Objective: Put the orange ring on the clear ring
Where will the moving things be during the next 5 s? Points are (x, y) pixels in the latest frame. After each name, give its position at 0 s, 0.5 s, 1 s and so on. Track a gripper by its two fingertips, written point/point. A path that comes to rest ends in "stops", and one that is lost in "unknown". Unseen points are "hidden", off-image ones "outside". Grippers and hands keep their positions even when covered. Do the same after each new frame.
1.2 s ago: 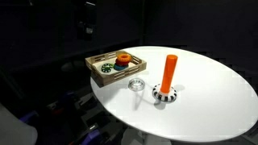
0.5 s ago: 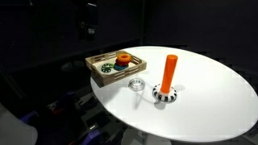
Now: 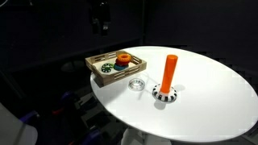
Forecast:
gripper: (104, 36)/(96, 35) (115, 35)/(108, 33) (121, 42)/(115, 38) (122, 42)/(116, 38) (127, 48)/(121, 43) (128, 58)/(123, 52) (129, 60)/(124, 54) (131, 61)/(125, 56) (131, 63)/(126, 58) (129, 63)/(127, 60) (130, 59)/(129, 58)

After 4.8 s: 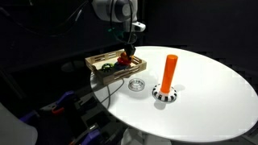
orange ring: (127, 56) (131, 55) (137, 59) (137, 65) (137, 71) (137, 76) (136, 80) stops
gripper: (130, 60)/(128, 59) (133, 59)/(132, 58) (139, 63)/(138, 62) (141, 73)/(141, 72) (138, 80)/(138, 79) (137, 82)/(137, 81) (137, 86)/(137, 84) (137, 85)/(137, 77) (133, 74)/(133, 66) (125, 60)/(121, 53) (122, 45)/(115, 40)

